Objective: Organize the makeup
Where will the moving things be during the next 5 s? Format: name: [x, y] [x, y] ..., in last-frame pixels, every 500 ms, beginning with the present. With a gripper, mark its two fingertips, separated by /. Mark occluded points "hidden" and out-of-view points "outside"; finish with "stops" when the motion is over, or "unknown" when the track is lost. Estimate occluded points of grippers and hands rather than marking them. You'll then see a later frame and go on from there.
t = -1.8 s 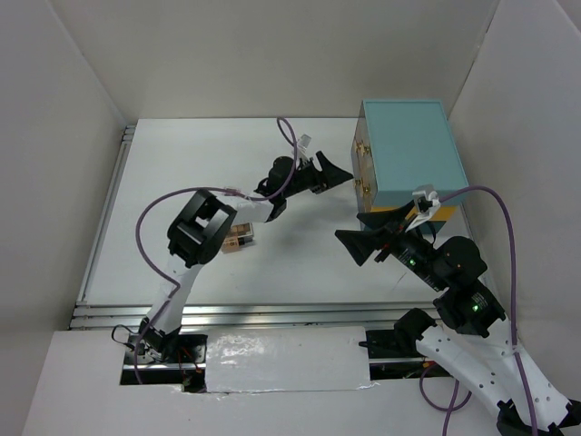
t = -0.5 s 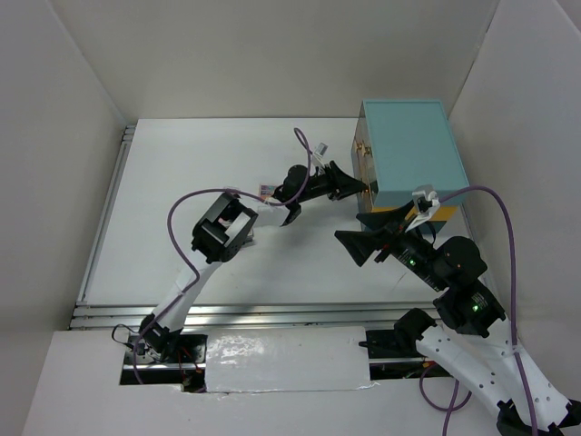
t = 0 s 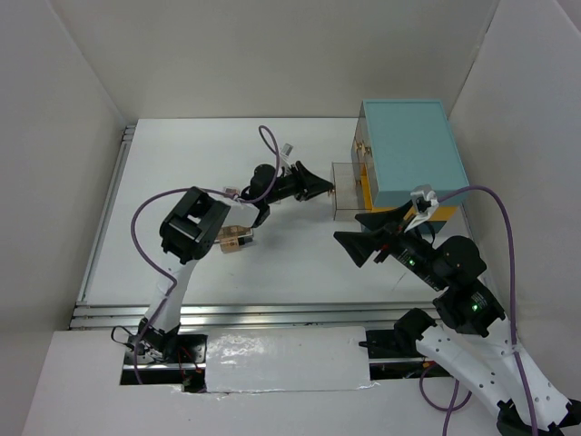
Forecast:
beige foundation bottle with black cap: hidden hidden [240, 206] [240, 206] [240, 205] [245, 200] [262, 200] [271, 212] [269, 216] [269, 211] [270, 207]
robot's left gripper: [328, 187]/[331, 183] [304, 185]/[318, 177] [252, 174]/[279, 165] [223, 202]/[250, 196] [232, 207]/[244, 204] [237, 201]/[250, 198] [256, 196]/[268, 195] [261, 213]/[270, 212] [260, 218]/[269, 216] [259, 217]/[268, 215] [235, 181]/[260, 173]
robot's right gripper: [334, 229]/[354, 213] [333, 229]/[353, 213] [332, 229]/[352, 213] [328, 229]/[348, 213] [328, 228]/[348, 213] [325, 227]/[345, 212] [314, 247]/[327, 219] [283, 242]/[300, 214] [267, 231]/[285, 203] [264, 223]/[271, 211] [272, 218]/[280, 207]

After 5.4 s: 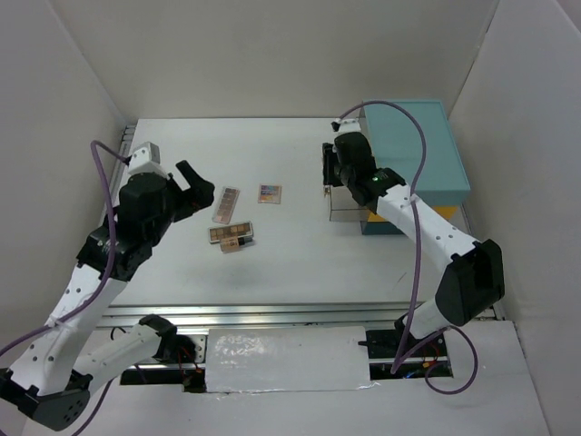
short tan foundation bottle with black pump: [236, 243] [236, 243] [236, 243] [236, 243] [236, 243] [233, 248] [223, 261] [219, 273] stops
robot's left gripper: [182, 197]/[213, 184] [174, 225]/[208, 216] [179, 230]/[212, 222] [196, 234]/[228, 227] [217, 234]/[248, 232] [221, 236]/[247, 237] [222, 243]/[250, 245] [204, 248]/[233, 235] [196, 286]/[219, 261] [201, 283]/[219, 259] [209, 274]/[219, 263]
robot's right gripper: [324, 171]/[336, 169] [346, 184]/[358, 184] [340, 197]/[354, 196] [334, 172]/[367, 173] [303, 195]/[331, 188] [288, 205]/[312, 192] [288, 204]/[312, 191] [284, 210]/[306, 196] [275, 223]/[294, 206] [274, 229]/[290, 210] [273, 229]/[291, 210]

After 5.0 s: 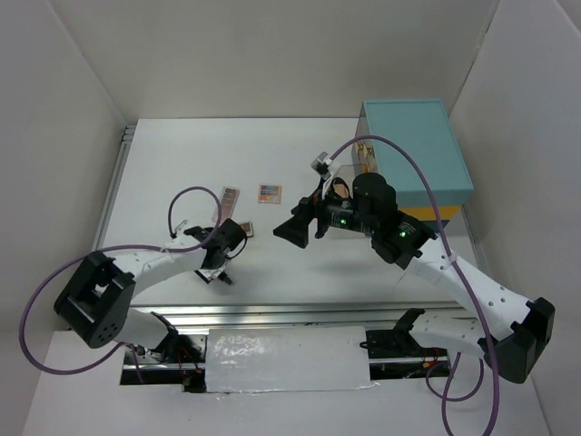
short tan foundation bottle with black pump: [218, 274] [253, 230] [277, 208] [285, 205] [288, 203] [300, 190] hidden hidden hidden [330, 194] [330, 194]
robot's left gripper: [209, 274]/[219, 263] [249, 203]/[262, 196] [274, 197]/[287, 192] [281, 192]/[294, 187] [282, 191]/[298, 185] [266, 188]/[294, 178] [229, 180]/[260, 165] [237, 185]/[269, 173] [242, 185]/[275, 174] [243, 186]/[276, 175] [222, 189]/[255, 178]
robot's right gripper: [273, 229]/[291, 210] [275, 225]/[290, 216] [276, 211]/[287, 207] [281, 205]/[287, 204] [282, 201]/[287, 201] [289, 198]/[295, 198] [337, 165]/[345, 165] [338, 188]/[345, 187] [330, 192]/[339, 191] [330, 190]/[333, 190] [297, 182]/[297, 182]

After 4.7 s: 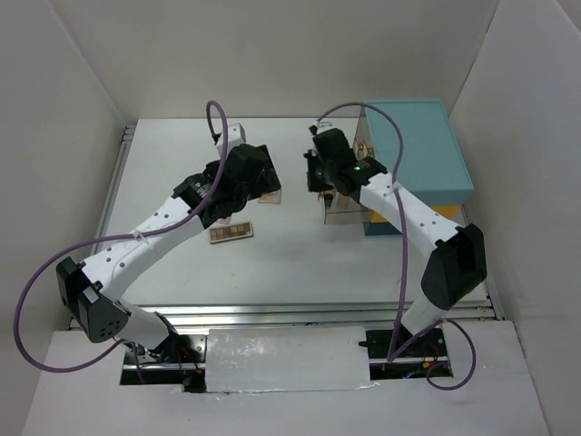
small clear drawer with gold knob: [344, 194] [349, 194] [372, 193] [383, 193] stops
wide clear drawer with gold knob: [388, 185] [388, 185] [388, 185] [388, 185] [388, 185] [388, 185] [388, 185] [388, 185] [387, 185] [377, 185] [346, 183]
robot's left gripper: [240, 187]/[273, 176] [214, 193]/[247, 181] [230, 195]/[262, 187] [235, 194]/[267, 188] [246, 195]/[277, 188] [301, 200]/[323, 192] [336, 187]/[349, 178] [350, 187]/[359, 179] [356, 185]/[360, 180] [338, 184]/[342, 178] [301, 177]/[308, 169]
robot's right gripper: [310, 182]/[310, 182] [313, 186]/[313, 186] [351, 171]/[351, 171] [364, 170]/[364, 170] [347, 166]/[351, 165] [343, 156]/[363, 156] [348, 160]/[348, 160] [348, 153]/[348, 153] [339, 158]/[339, 158] [335, 158]/[335, 158] [323, 162]/[330, 161]

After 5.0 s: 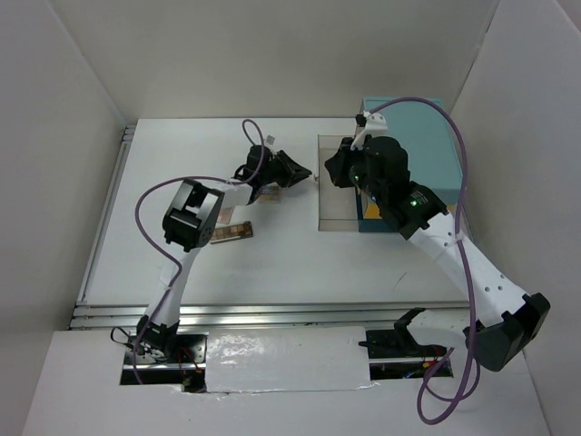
long brown eyeshadow palette: [231, 233] [231, 233] [231, 233] [231, 233] [231, 233] [231, 235] [236, 241] [252, 158] hidden [334, 173] [330, 183]
robot's left gripper: [306, 175]/[310, 171] [281, 159]/[299, 145] [173, 178]/[195, 153] [142, 203]/[172, 182] [151, 208]/[181, 191] [156, 205]/[185, 188] [148, 205]/[177, 187] [147, 205]/[176, 187] [161, 200]/[188, 181] [193, 202]/[218, 186] [200, 192]/[227, 180]
robot's right gripper: [326, 161]/[329, 161] [302, 160]/[325, 158] [244, 206]/[268, 189] [238, 233]/[244, 206] [240, 240]/[243, 214] [240, 242]/[241, 226] [241, 258]/[244, 241] [274, 157]/[291, 148] [332, 162]/[350, 160] [329, 177]/[351, 176] [316, 174]/[345, 172]

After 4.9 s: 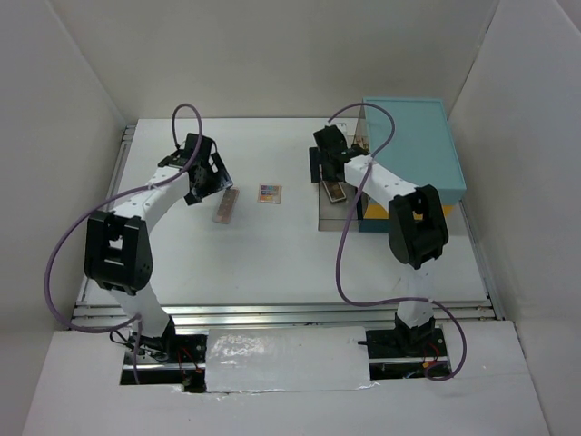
slim pink eyeshadow palette: [226, 205] [226, 205] [226, 205] [226, 205] [232, 201] [247, 185] hidden [341, 178] [343, 182] stops
robot's left gripper: [201, 200]/[227, 187] [211, 196]/[238, 189] [217, 202]/[238, 199] [213, 202]/[239, 199] [222, 202]/[239, 199] [232, 192]/[250, 188] [305, 147]/[320, 141] [340, 168]/[352, 161] [333, 166]/[351, 156] [299, 138]/[325, 131] [257, 181]/[283, 180]
robot's right gripper: [321, 177]/[350, 175] [284, 169]/[314, 164] [271, 177]/[299, 169] [269, 177]/[296, 168] [269, 176]/[296, 168] [276, 174]/[304, 166] [308, 151]/[340, 149] [318, 153]/[350, 153] [317, 154]/[349, 153] [312, 157]/[344, 154] [302, 164]/[332, 158]

